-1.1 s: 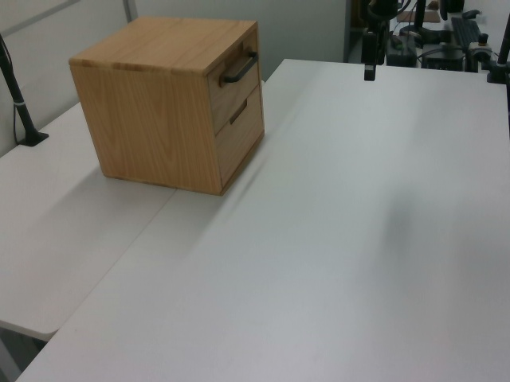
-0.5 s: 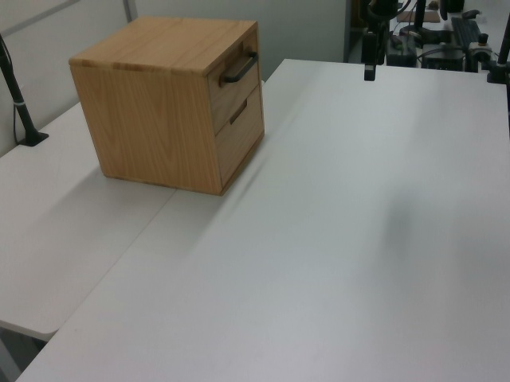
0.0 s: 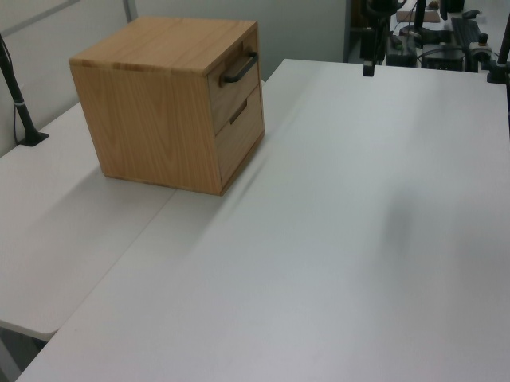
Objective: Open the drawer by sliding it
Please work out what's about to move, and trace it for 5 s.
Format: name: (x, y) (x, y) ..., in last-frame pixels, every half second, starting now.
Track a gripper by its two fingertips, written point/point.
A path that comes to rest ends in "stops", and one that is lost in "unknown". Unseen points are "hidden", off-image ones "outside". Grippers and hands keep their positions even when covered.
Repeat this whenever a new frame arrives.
gripper: (379, 61)/(369, 76) (384, 58)/(364, 71) (358, 65)/(323, 67) (312, 70)/(279, 54) (281, 73)/(256, 48) (267, 72)/(246, 47) (256, 75)/(239, 50) (250, 69)/(237, 48) (249, 71)/(238, 54) (250, 76)/(240, 62) (248, 73)/(243, 65)

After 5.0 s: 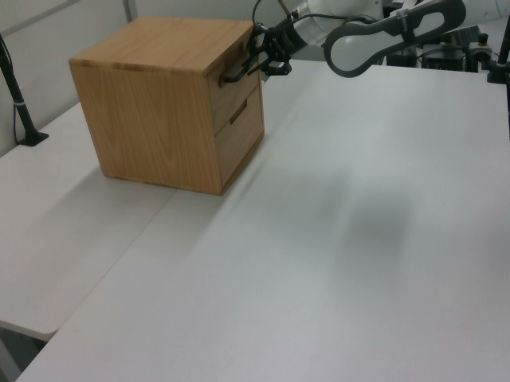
wooden drawer with black handle: (199, 79) (200, 79) (204, 79) (219, 81) (244, 83) (263, 84) (273, 85) (278, 86) stops
gripper: (248, 73)/(243, 65) (249, 71)/(245, 66) (249, 71)/(246, 66) (269, 73)/(265, 68) (297, 76)/(293, 71) (319, 78)/(314, 74) (334, 79)/(328, 74) (351, 73)/(334, 63) (381, 50)/(343, 38) (401, 47)/(368, 52) (403, 41)/(383, 53)

